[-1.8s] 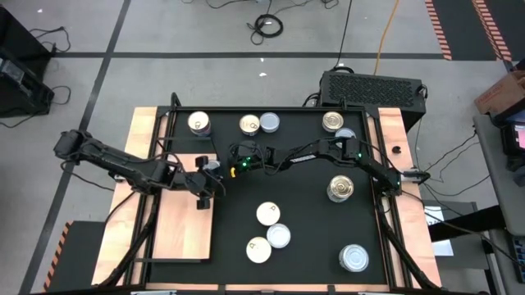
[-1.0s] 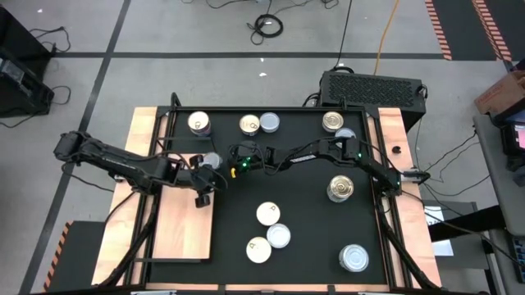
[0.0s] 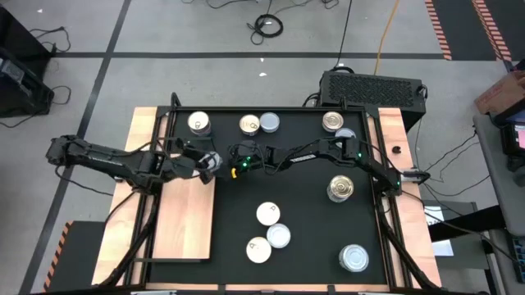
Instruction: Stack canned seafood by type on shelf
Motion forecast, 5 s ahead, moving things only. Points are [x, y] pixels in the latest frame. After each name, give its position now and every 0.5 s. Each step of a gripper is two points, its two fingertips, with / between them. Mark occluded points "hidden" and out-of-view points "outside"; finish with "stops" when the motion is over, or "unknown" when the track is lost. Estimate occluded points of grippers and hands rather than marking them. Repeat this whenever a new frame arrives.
left gripper: [205, 149]/[217, 172] [206, 149]/[217, 172] [207, 150]/[216, 172] [207, 150]/[215, 172] [204, 149]/[213, 171] [203, 149]/[212, 172] [204, 148]/[211, 173] [207, 147]/[211, 175] [211, 147]/[212, 175] [215, 153]/[215, 180] [191, 125]/[208, 144]
right gripper: [216, 152]/[217, 173] [216, 152]/[217, 175] [216, 152]/[217, 177] [217, 151]/[220, 179] [225, 148]/[228, 175] [255, 146]/[258, 171] [299, 146]/[296, 165] [313, 146]/[307, 154] [311, 154]/[311, 156] [310, 152]/[309, 153] [311, 144]/[310, 146]

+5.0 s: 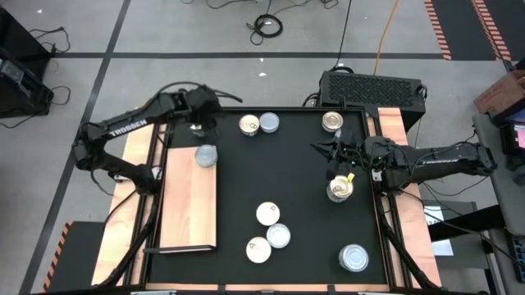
left gripper: [191, 125]/[208, 144] [192, 130]/[209, 147] [195, 135]/[212, 150] [204, 138]/[215, 158] [212, 146]/[213, 172] [216, 153]/[212, 180] [214, 154]/[210, 178] [205, 152]/[205, 176] [198, 153]/[201, 176] [192, 155]/[196, 179] [186, 158]/[192, 182]

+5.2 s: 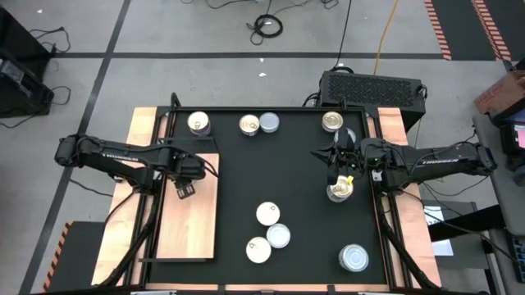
left gripper: [183, 160]/[190, 183] [180, 162]/[187, 185] [180, 160]/[189, 186] [190, 160]/[195, 187] [219, 173]/[214, 196] [248, 187]/[234, 205] [270, 197]/[249, 213] [277, 201]/[255, 218] stops

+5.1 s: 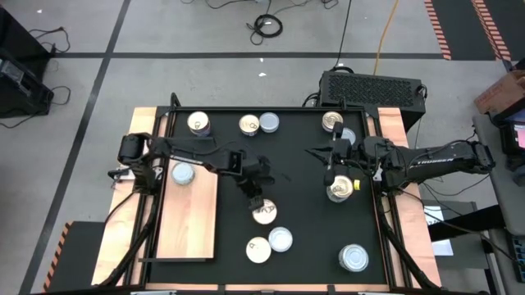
gold pull-tab can: [264, 212] [257, 209] [232, 210] [213, 215] [195, 220] [178, 226] [171, 233] [170, 236] stops
left gripper: [273, 202]/[253, 217] [265, 200]/[245, 215] [239, 199]/[221, 217] [220, 205]/[202, 221] [204, 211]/[184, 224] [189, 218]/[166, 227] [182, 226]/[158, 232] [182, 229]/[159, 237] [183, 229]/[158, 238] [185, 228]/[156, 238] [183, 208]/[157, 220]
right gripper: [306, 148]/[305, 151] [298, 173]/[298, 175] [289, 183]/[290, 186] [287, 184]/[288, 187] [287, 184]/[288, 187] [287, 184]/[288, 187] [285, 190]/[286, 192] stops

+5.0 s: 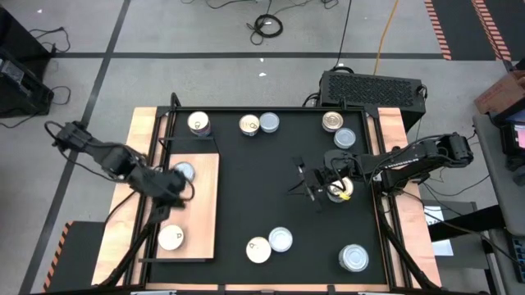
left gripper: [183, 208]/[157, 220] [184, 139]/[174, 165] [181, 118]/[198, 131] [181, 115]/[204, 112] [179, 120]/[203, 110] [180, 123]/[204, 112] [182, 127]/[205, 113] [185, 130]/[207, 114] stops
right gripper: [285, 192]/[285, 194] [285, 187]/[285, 189] [286, 175]/[287, 178] [286, 169]/[287, 172] [286, 168]/[287, 170] [285, 168]/[286, 171] stops

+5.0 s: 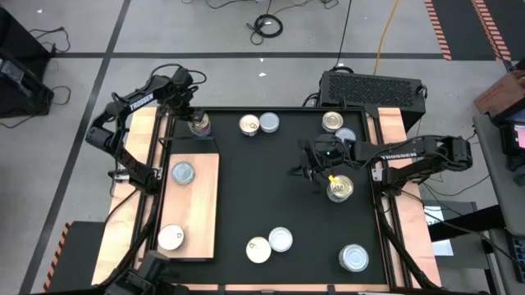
pink-labelled pull-tab can: [199, 122] [199, 122] [200, 122] [206, 124] [208, 127] [209, 128] [209, 129] [211, 129] [216, 126] [222, 118] [226, 112]
purple-labelled pull-tab can: [201, 128] [201, 128] [202, 128] [209, 131] [210, 133] [212, 134] [212, 134] [213, 134] [216, 133] stops
left gripper: [188, 132]/[208, 115] [189, 130]/[207, 115] [191, 129]/[208, 115] [196, 130]/[213, 115] [198, 133]/[215, 118] [198, 134]/[216, 117] [199, 134]/[216, 117] [202, 135]/[218, 118] [207, 132]/[222, 116] [213, 124]/[227, 108] [217, 119]/[231, 102]

